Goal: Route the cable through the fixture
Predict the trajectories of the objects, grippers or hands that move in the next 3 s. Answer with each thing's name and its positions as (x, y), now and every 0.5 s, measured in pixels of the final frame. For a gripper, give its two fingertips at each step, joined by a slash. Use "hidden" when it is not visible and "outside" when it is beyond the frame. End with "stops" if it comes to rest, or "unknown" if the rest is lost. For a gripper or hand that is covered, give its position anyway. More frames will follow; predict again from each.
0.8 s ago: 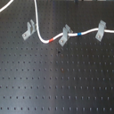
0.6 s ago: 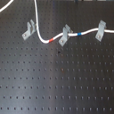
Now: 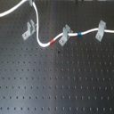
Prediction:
white cable: (46, 45) (48, 49) (47, 50) (47, 49) (47, 47) (46, 47) (46, 43)
robot gripper: (31, 6)/(33, 5) (31, 16)/(33, 15) (30, 18)/(33, 18) (30, 20)/(32, 20) (29, 20)/(31, 19) (28, 17)/(30, 17) (27, 16)/(29, 15)

